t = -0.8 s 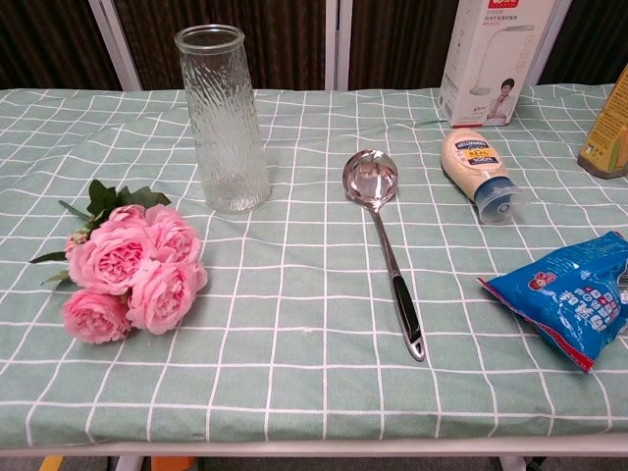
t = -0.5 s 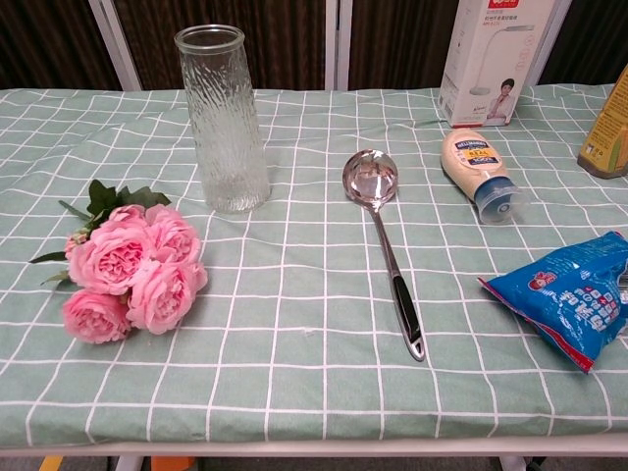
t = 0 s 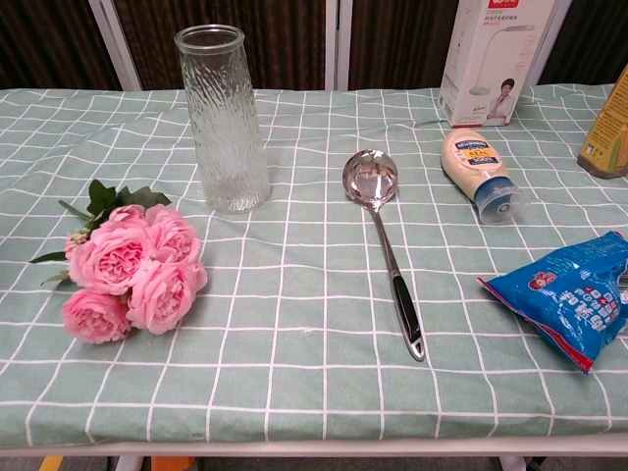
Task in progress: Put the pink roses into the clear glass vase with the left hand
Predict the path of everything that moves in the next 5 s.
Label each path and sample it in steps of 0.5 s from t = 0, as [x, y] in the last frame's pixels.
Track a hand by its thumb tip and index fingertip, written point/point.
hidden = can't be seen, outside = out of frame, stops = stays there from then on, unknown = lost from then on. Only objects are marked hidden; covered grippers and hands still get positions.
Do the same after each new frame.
pink rose bouquet: [128, 261] [128, 261] [128, 261] [127, 262] [123, 264] [101, 268] [71, 218] hidden hidden hidden hidden
left robot hand: outside [0, 221]/[33, 120] [66, 280]/[138, 174] [112, 328]/[215, 222] [105, 345]/[215, 249] [114, 331]/[170, 278] [90, 270]/[135, 229] outside outside outside outside

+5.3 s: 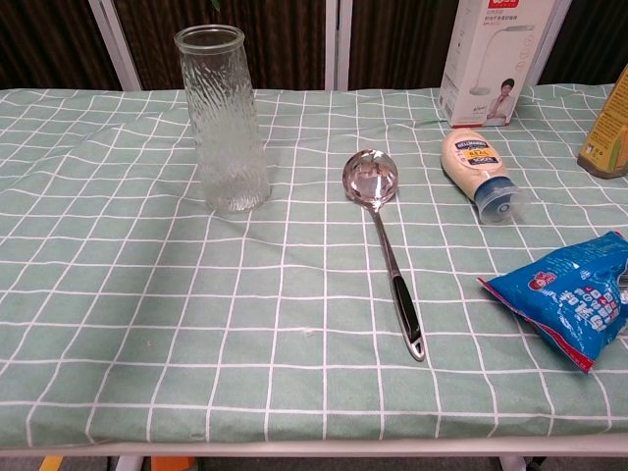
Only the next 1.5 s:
pink rose bouquet: [215, 4] [185, 15] [188, 25] [188, 27]

